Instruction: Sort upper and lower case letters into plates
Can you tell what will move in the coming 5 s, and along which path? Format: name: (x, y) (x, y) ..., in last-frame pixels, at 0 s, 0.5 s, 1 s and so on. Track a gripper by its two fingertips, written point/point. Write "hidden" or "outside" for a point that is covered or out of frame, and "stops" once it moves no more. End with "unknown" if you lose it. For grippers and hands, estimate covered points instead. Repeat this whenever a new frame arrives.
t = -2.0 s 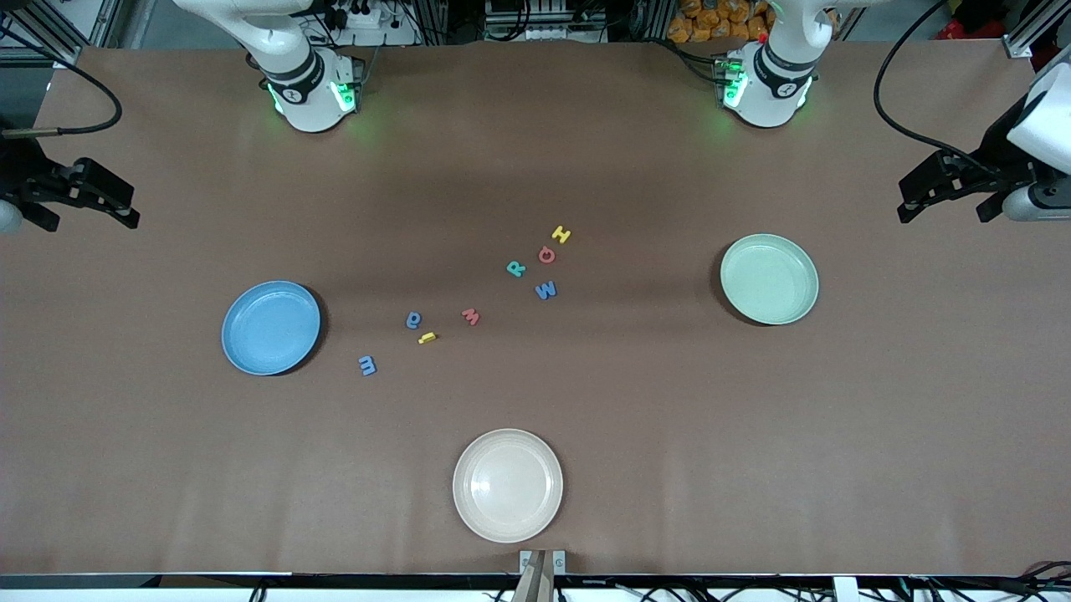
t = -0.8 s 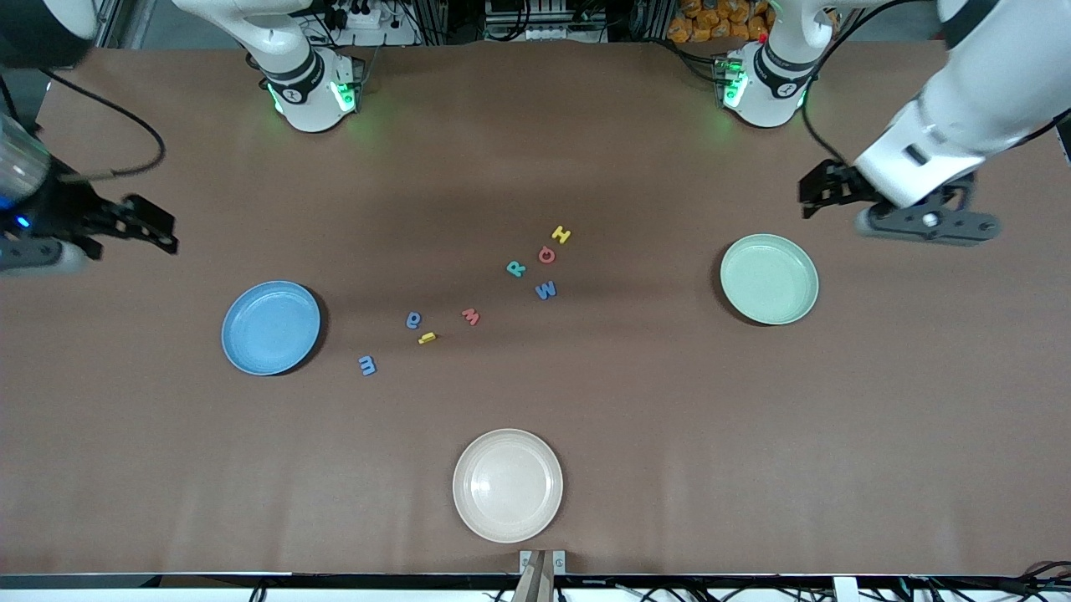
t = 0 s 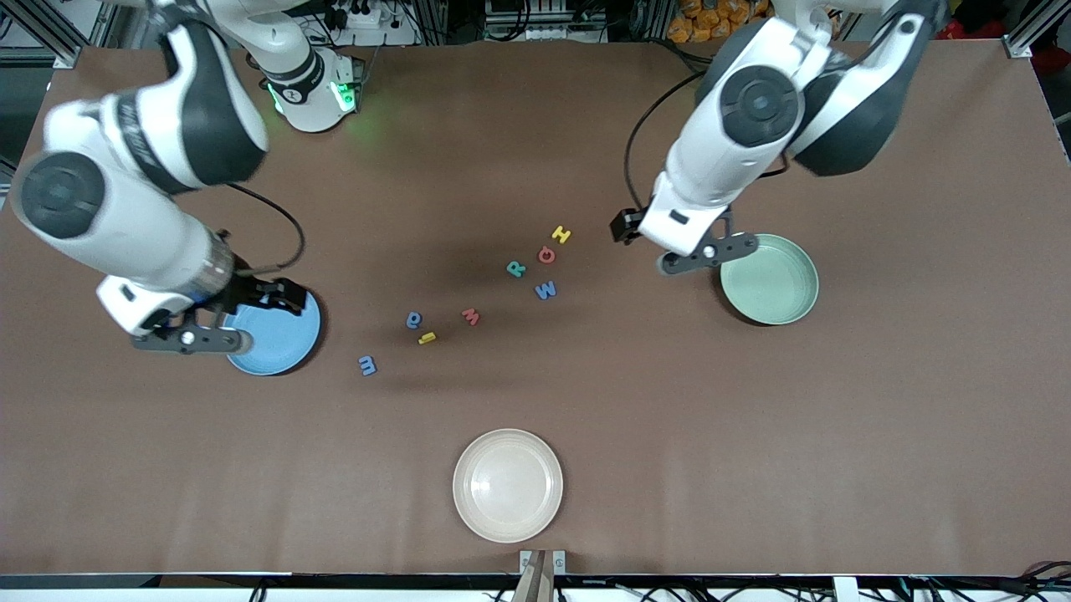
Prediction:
robot's left gripper: (627, 241)/(681, 227) (582, 255)/(630, 242) (548, 247)/(591, 230) (528, 246)/(570, 233) (537, 238)/(578, 228) (541, 230)/(583, 227) (535, 214)/(576, 224) (545, 215)/(580, 235) stops
robot's right gripper: (238, 308)/(298, 310) (304, 335)/(357, 345) (325, 342)/(373, 340) (326, 363)/(371, 352) (330, 375)/(374, 361) (338, 375)/(380, 360) (343, 374)/(386, 359) (353, 372)/(379, 363) (355, 372)/(368, 367) (326, 380)/(339, 376) (272, 371)/(287, 369)

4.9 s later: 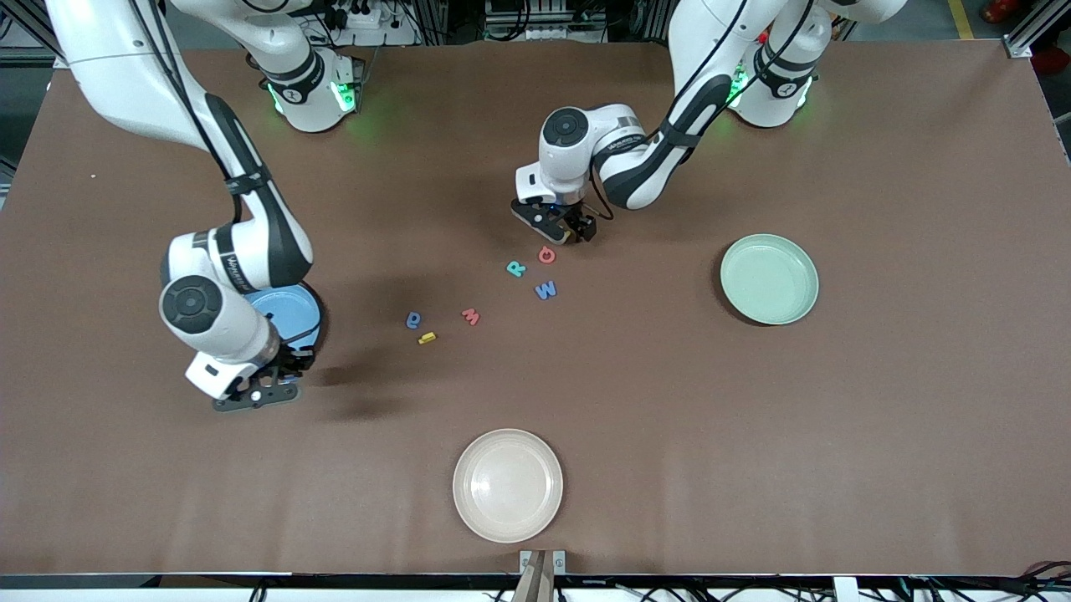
robot's left gripper: (547, 217)/(578, 239) (547, 221)/(575, 240) (549, 228)/(571, 243) (553, 234)/(564, 241) (553, 234)/(564, 241) (563, 240)/(575, 247) (606, 255)/(619, 262) (678, 274)/(692, 282) (758, 282)/(773, 292) (764, 276)/(777, 284) (758, 269)/(771, 278)
robot's right gripper: (284, 376)/(298, 373) (247, 363)/(262, 361) (249, 345)/(263, 344) (229, 345)/(272, 342) (246, 346)/(294, 345) (260, 346)/(307, 348) (300, 345)/(346, 354) (350, 344)/(393, 363) (385, 340)/(417, 371) (420, 322)/(444, 357) (421, 322)/(440, 359)

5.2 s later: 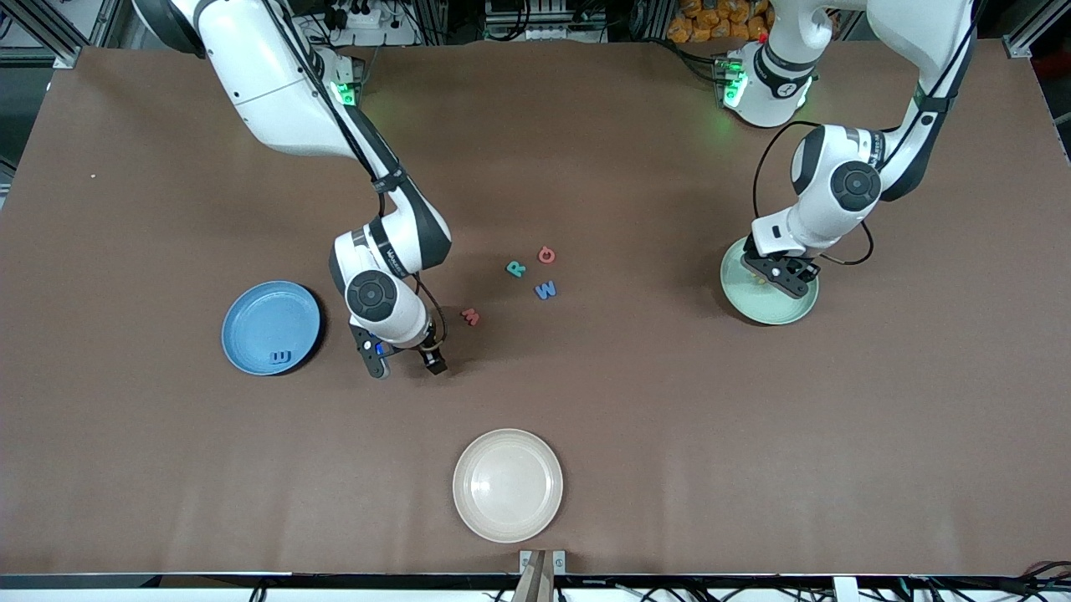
robot's left gripper: (753, 264)/(779, 281) (732, 270)/(773, 287) (669, 271)/(713, 279) (620, 269)/(665, 267) (601, 270)/(645, 261) (564, 273)/(607, 261) (544, 282)/(583, 261) (538, 274)/(576, 257) (524, 254)/(562, 241) stops
robot's right gripper: (421, 323)/(439, 361) (421, 324)/(438, 361) (428, 337)/(435, 351) (430, 343)/(431, 347) (385, 349)/(387, 353) (325, 346)/(328, 350) (254, 330)/(257, 333) (235, 312)/(260, 331) (242, 314)/(279, 339) (267, 328)/(305, 351) (321, 332)/(359, 355)

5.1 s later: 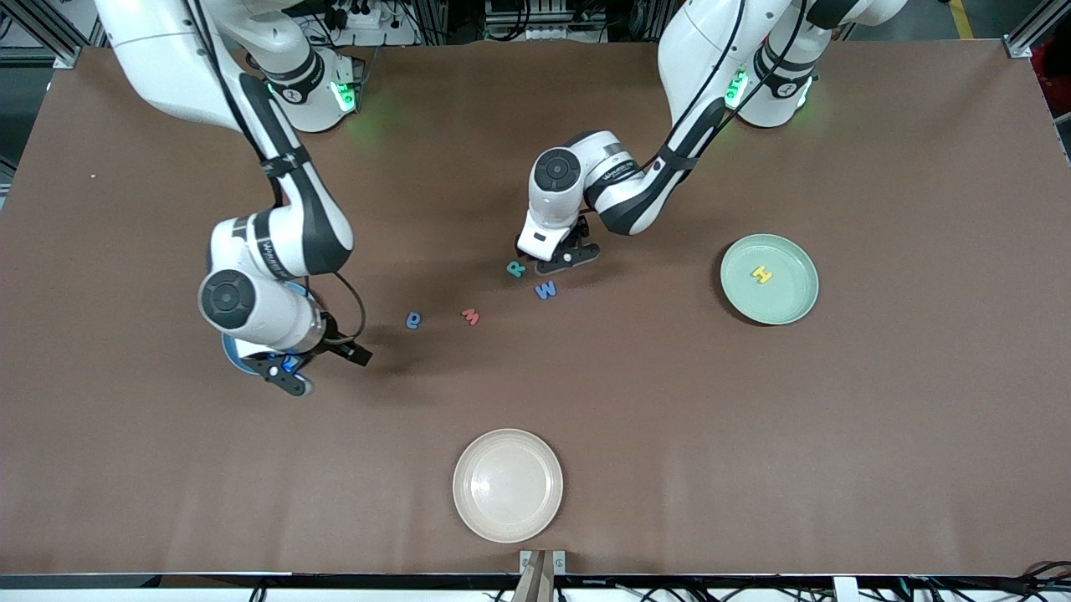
blue lowercase g: (413, 319) hidden hidden hidden hidden hidden hidden (390, 339) (353, 344) (292, 345) (253, 341)
robot's left gripper: (532, 256)/(569, 243) (537, 256)/(561, 247) (537, 256)/(561, 248) (538, 259)/(563, 252) (539, 261)/(563, 253) (541, 261)/(560, 254) (542, 260)/(557, 256) (542, 260)/(557, 256) (565, 273)/(581, 268) (611, 273)/(629, 270) (686, 272)/(705, 272)
robot's right gripper: (326, 332)/(364, 355) (369, 324)/(408, 341) (389, 316)/(428, 327) (391, 314)/(430, 324) (391, 314)/(430, 324) (393, 315)/(429, 325) (411, 317)/(423, 321) (393, 330)/(404, 334) (357, 339)/(369, 343) (274, 339)/(287, 342) (238, 328)/(250, 331)

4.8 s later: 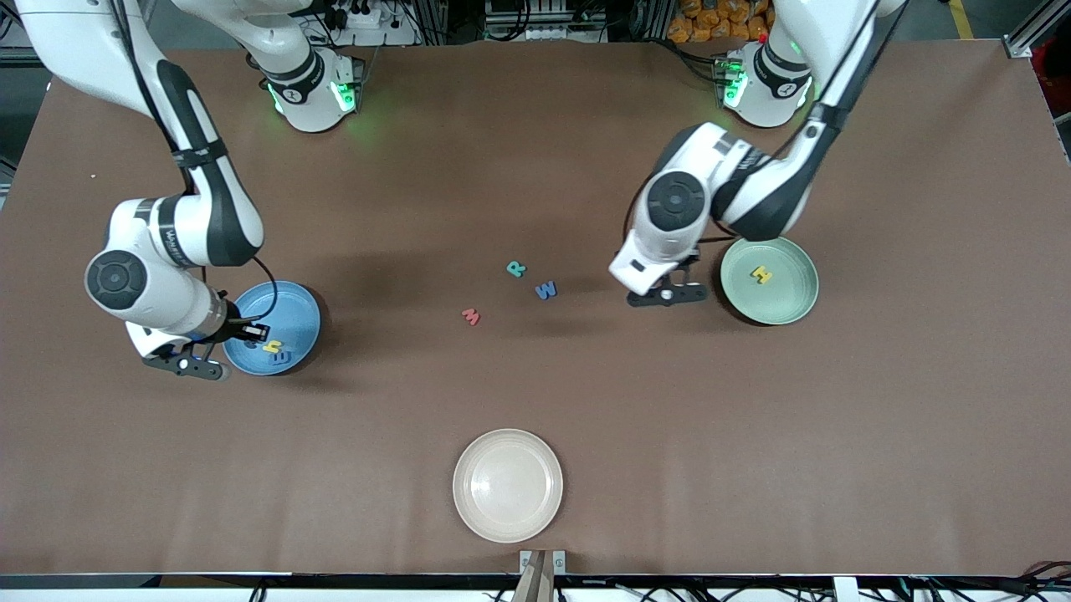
blue lowercase g: (253, 341) hidden (276, 333) hidden hidden hidden (276, 333) stops
robot's left gripper: (645, 271)/(663, 269) (720, 271)/(739, 272) (741, 272)/(758, 275) (734, 272)/(750, 275) (722, 269)/(755, 275) (680, 271)/(723, 272) (635, 286)/(675, 276) (618, 298)/(653, 280) (593, 301)/(625, 277) (576, 303)/(603, 273) (555, 299)/(584, 269)
robot's right gripper: (245, 335)/(258, 338) (239, 320)/(258, 325) (237, 317)/(281, 325) (288, 332)/(334, 338) (344, 340)/(390, 339) (395, 340)/(440, 329) (434, 337)/(474, 317) (445, 331)/(482, 310) (447, 328)/(484, 307) (458, 324)/(476, 313) (455, 326)/(466, 320)

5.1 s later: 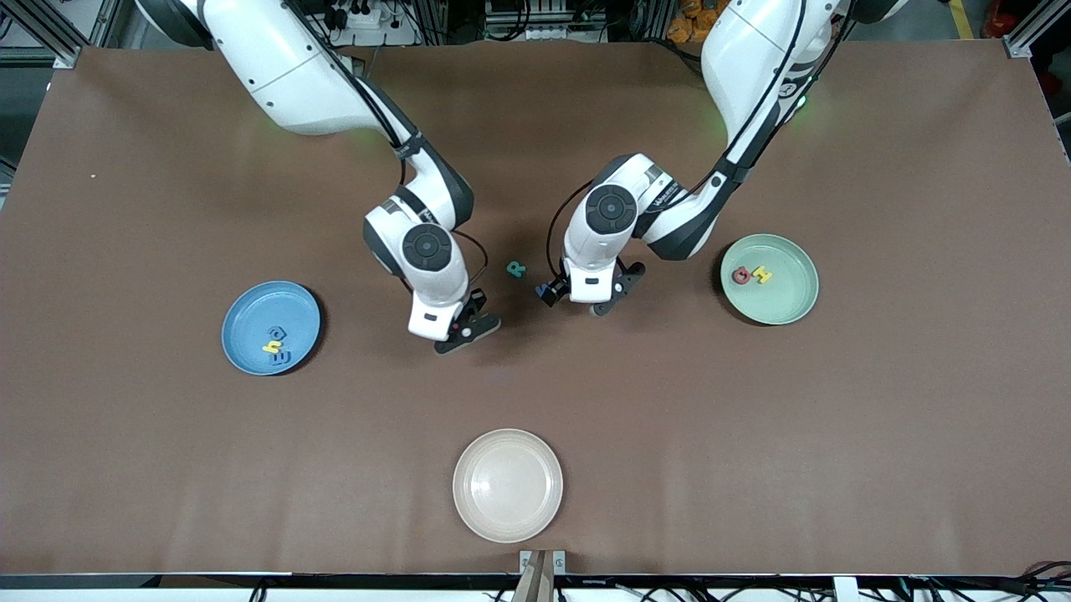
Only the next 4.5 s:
robot's left gripper: (554, 299)/(583, 270) (533, 300)/(564, 273) (536, 298)/(569, 275) (532, 301)/(565, 277) (527, 301)/(559, 279) (530, 299)/(554, 284) (532, 299)/(550, 287) (533, 298)/(549, 288) (546, 298)/(562, 288) (595, 293)/(614, 285)
robot's right gripper: (452, 328)/(463, 323) (375, 359)/(389, 356) (299, 351)/(313, 350) (268, 331)/(285, 331) (245, 332)/(290, 334) (190, 330)/(242, 336) (179, 300)/(233, 304) (164, 285)/(220, 285) (101, 268)/(167, 265) (44, 239)/(119, 235)

